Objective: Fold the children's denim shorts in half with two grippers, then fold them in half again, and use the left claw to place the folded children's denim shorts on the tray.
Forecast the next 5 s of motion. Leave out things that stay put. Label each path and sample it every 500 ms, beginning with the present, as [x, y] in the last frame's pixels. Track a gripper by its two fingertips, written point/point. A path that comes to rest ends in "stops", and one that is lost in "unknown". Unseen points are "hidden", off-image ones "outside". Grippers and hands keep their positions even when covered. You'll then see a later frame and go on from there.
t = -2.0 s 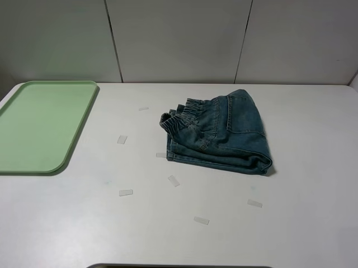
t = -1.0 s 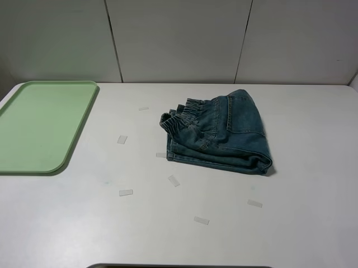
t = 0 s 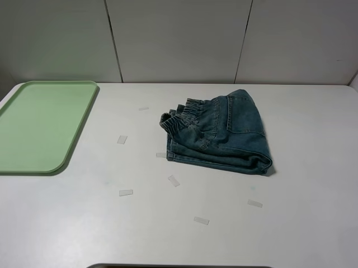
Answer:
left gripper: outside outside outside outside outside [34, 117]/[33, 123] [132, 107]/[131, 112] [145, 108]/[136, 117] [159, 109]/[141, 122] [173, 111]/[150, 127] [182, 112]/[160, 126]

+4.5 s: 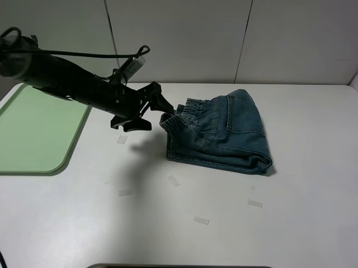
left gripper: [173, 111]/[151, 127] [183, 112]/[160, 126] [187, 115]/[165, 128] [186, 121]/[161, 134] [184, 126]/[157, 139] [185, 121]/[158, 136] [189, 118]/[163, 133] [193, 122]/[167, 137] [201, 123]/[176, 138] [192, 128]/[183, 137] [188, 132]/[184, 137]

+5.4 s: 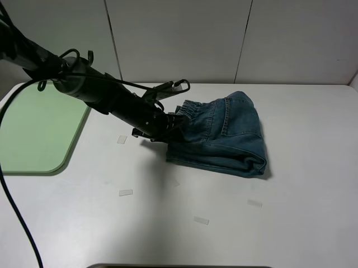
blue denim shorts: [218, 137] [178, 131] [139, 126] [110, 122] [81, 118] [52, 114] [44, 118] [39, 121] [35, 121] [31, 122] [30, 125]
left gripper: [185, 136]/[181, 140] [147, 123]/[143, 126] [111, 114]/[107, 117] [82, 109]/[78, 112] [54, 104]/[48, 107] [25, 99]/[19, 101] [15, 106]/[10, 108] [10, 111]/[4, 113] [7, 110]/[2, 112] [5, 111]/[1, 113] [7, 118]/[1, 120]

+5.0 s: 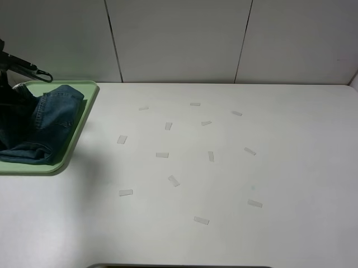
left gripper: [7, 118]/[1, 120] [9, 117]/[0, 120] [13, 106]/[0, 109] [15, 85]/[0, 88] [19, 51]/[0, 58] outside outside outside outside outside outside

